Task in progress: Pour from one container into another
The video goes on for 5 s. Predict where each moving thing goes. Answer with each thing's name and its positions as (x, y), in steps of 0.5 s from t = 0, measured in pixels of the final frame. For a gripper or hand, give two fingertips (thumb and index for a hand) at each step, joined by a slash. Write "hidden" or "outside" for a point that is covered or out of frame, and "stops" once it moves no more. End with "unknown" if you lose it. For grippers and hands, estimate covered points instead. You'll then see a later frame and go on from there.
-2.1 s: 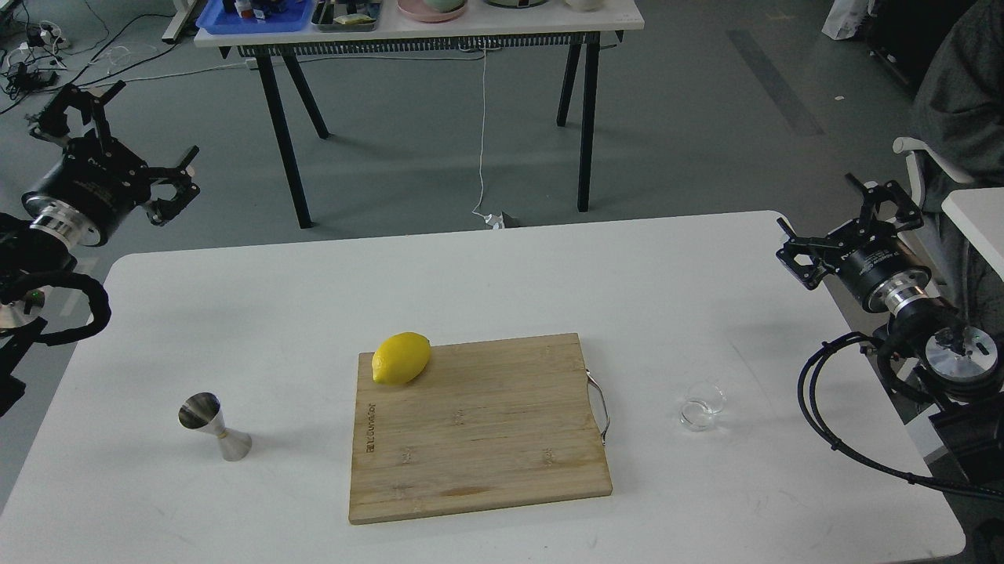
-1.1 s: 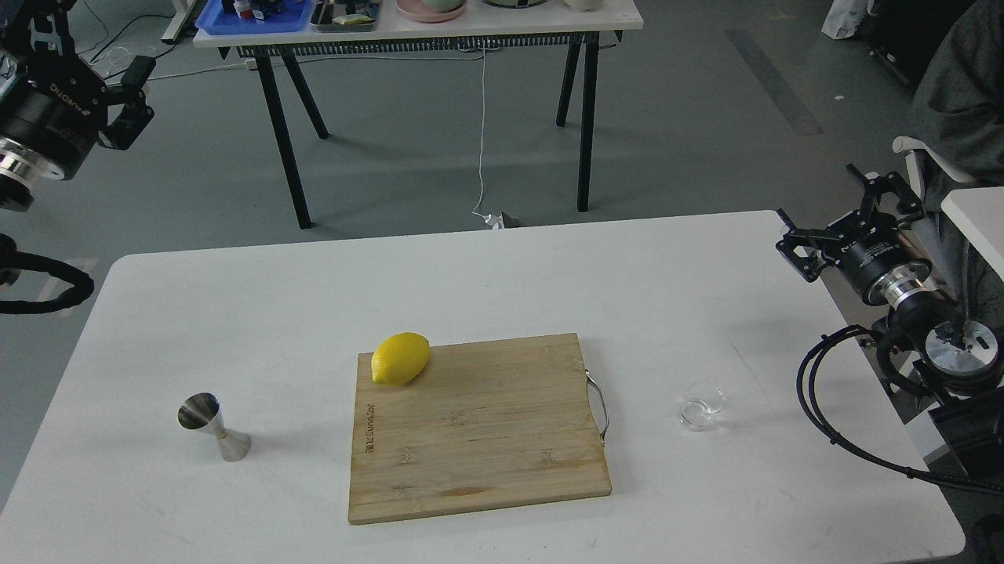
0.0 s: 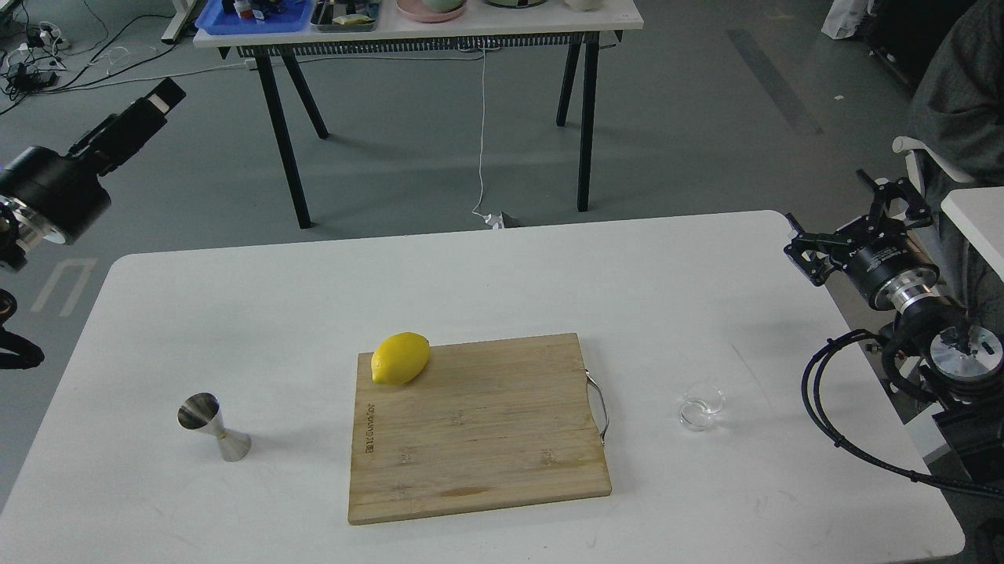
robot's left gripper: (172, 96)/(138, 119) (143, 202)/(82, 196) (119, 336)/(56, 328) (111, 416)/(49, 417) (175, 429)/(119, 427) (215, 456)/(163, 455) (221, 456)/(170, 458) (237, 436)/(186, 438) (243, 431)/(193, 435) (259, 426)/(212, 428) (244, 418)/(211, 420)
robot's right gripper: (850, 176)/(786, 214) (858, 188)/(794, 225) (861, 196)/(798, 232) (862, 197)/(798, 233) (864, 202)/(801, 238) (866, 200)/(802, 236) stops

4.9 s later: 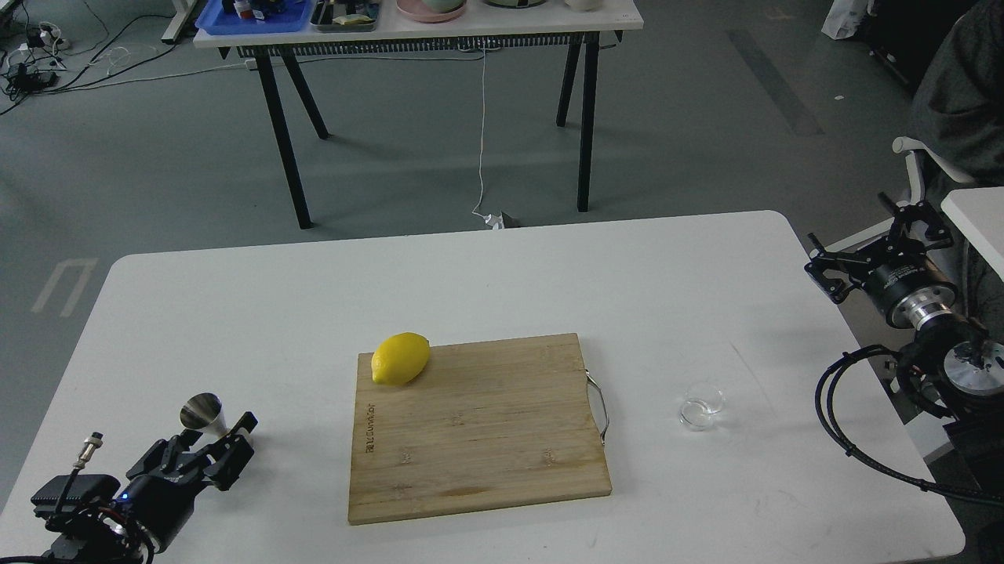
steel jigger: (216, 426) (215, 421) (299, 390) (417, 352) (535, 314) (502, 348) (492, 371) (485, 380) (487, 387) (489, 394) (491, 399)
robot's left gripper: (244, 419)/(207, 421) (236, 410)/(231, 410) (223, 358)/(220, 358) (361, 187)/(358, 186) (554, 313)/(551, 310) (516, 350)/(513, 348) (507, 380)/(500, 374) (505, 383)/(492, 372) (513, 402)/(472, 366) (513, 424)/(471, 388) (513, 427)/(471, 391)
robot's right gripper: (872, 198)/(808, 234) (875, 202)/(811, 237) (875, 203)/(811, 238) (900, 197)/(834, 231) (909, 209)/(843, 242) (906, 200)/(840, 234) (900, 198)/(834, 232) (891, 178)/(824, 212) stops

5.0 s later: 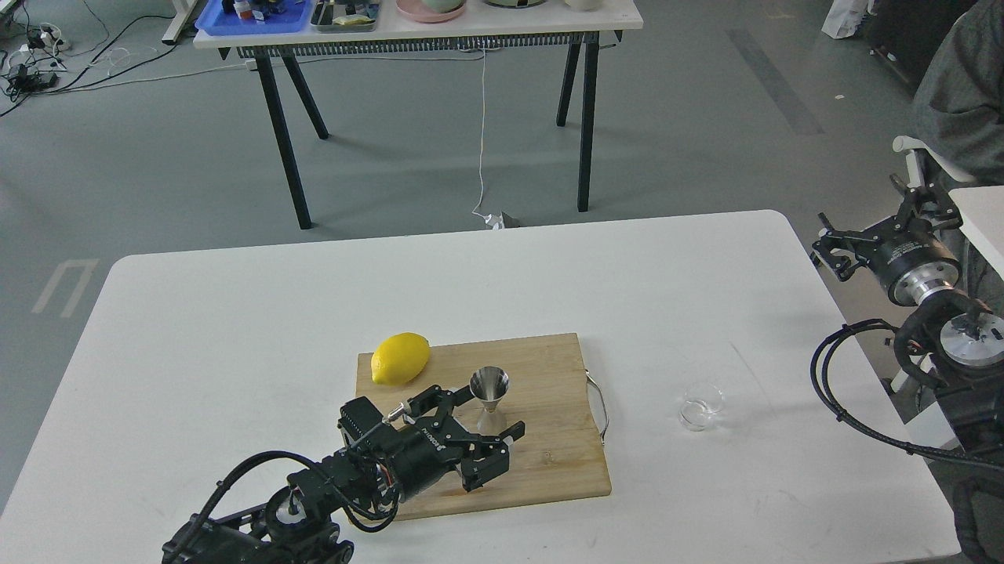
robot's left gripper: (512, 427)/(471, 391) (511, 432)/(469, 397) (496, 425)/(454, 392) (483, 436)/(441, 403) (355, 342)/(311, 323) (270, 211)/(258, 245) (36, 165)/(78, 222) (57, 184)/(98, 239) (126, 204)/(161, 256) (151, 228)/(180, 280) (163, 239)/(189, 291)
robot's right gripper: (885, 180)/(819, 214) (884, 181)/(818, 215) (876, 182)/(811, 215) (877, 181)/(811, 215) (873, 184)/(808, 217) (845, 180)/(785, 218) (793, 154)/(732, 188) (859, 125)/(790, 138) (812, 183)/(754, 205) (771, 251)/(722, 287) (776, 259)/(722, 295)

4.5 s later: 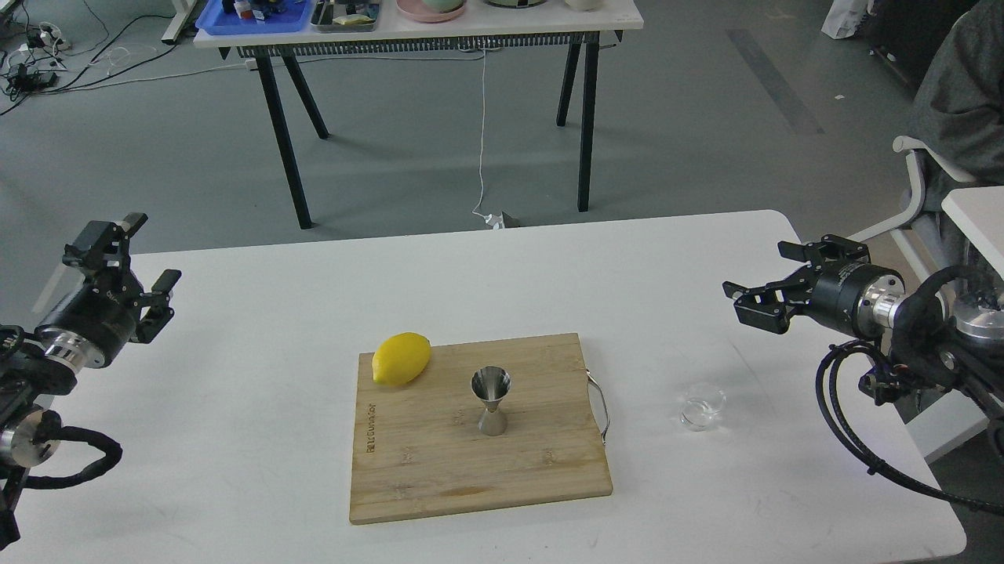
robot's left gripper: (152, 228)/(180, 280) (163, 240)/(189, 291) (168, 242)/(194, 293) (167, 247)/(192, 298) (175, 257)/(197, 309) (172, 260)/(193, 311) stops
robot's right gripper: (771, 251)/(721, 287) (776, 261)/(722, 297) (769, 359)/(715, 385) (772, 372)/(718, 396) (736, 373)/(685, 403) (729, 380)/(680, 411) (724, 391)/(675, 422) (719, 396)/(670, 426) (711, 392)/(663, 421) stops

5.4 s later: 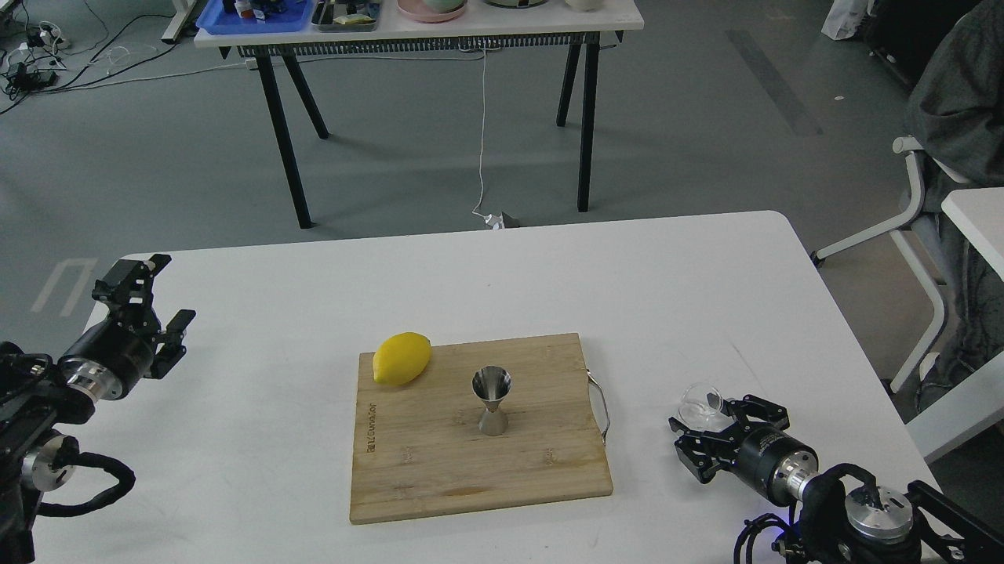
small clear glass cup: (701, 409) (698, 407) (696, 407) (685, 377) (640, 321) (556, 303) (525, 313) (512, 327) (505, 333) (499, 340) (501, 342)
human hand: outside (1001, 154)/(998, 177) (998, 144)/(999, 163) outside outside outside outside (969, 130)/(965, 154) (956, 133)/(959, 156) stops
robot's left gripper: (167, 267)/(189, 318) (166, 269)/(187, 320) (167, 269)/(189, 320) (172, 269)/(193, 320) (177, 270)/(198, 321) (175, 275)/(196, 326) (187, 279)/(206, 330) stops
robot's right gripper: (701, 399)/(668, 419) (695, 398)/(671, 414) (693, 398)/(671, 412) (685, 367)/(663, 382) (625, 306)/(606, 327) (551, 285)/(538, 312) (514, 290)/(507, 320) (514, 306)/(511, 336) (504, 312)/(505, 341) (495, 316)/(499, 344) (489, 324)/(497, 351)

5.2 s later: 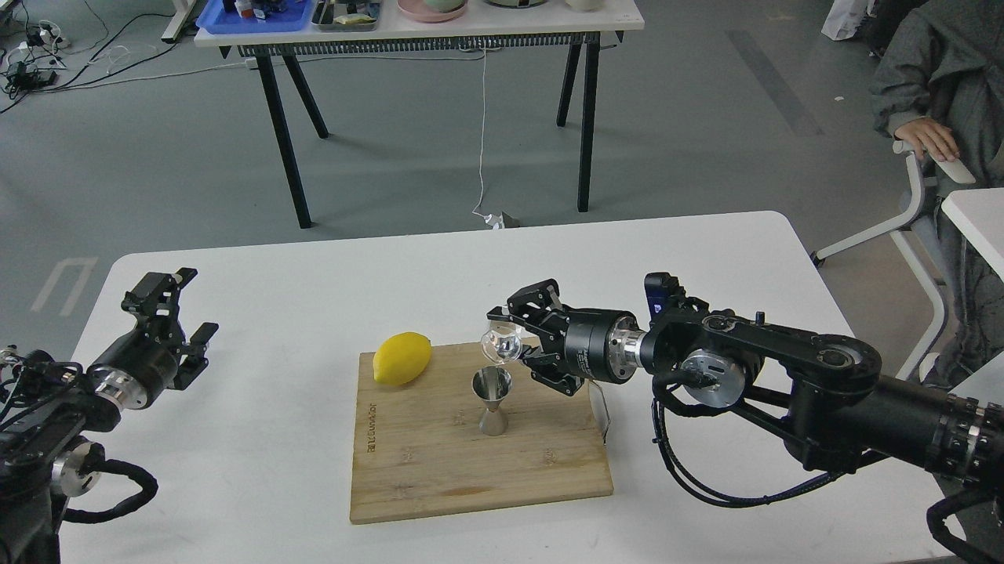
small clear glass cup: (504, 342) (502, 343) (498, 349) (494, 351) (492, 353) stops
robot's right gripper: (496, 318)/(505, 345) (494, 320)/(504, 346) (488, 323)/(498, 349) (487, 329)/(500, 353) (481, 329)/(495, 352) (480, 334)/(494, 356) (477, 331)/(492, 353) stops

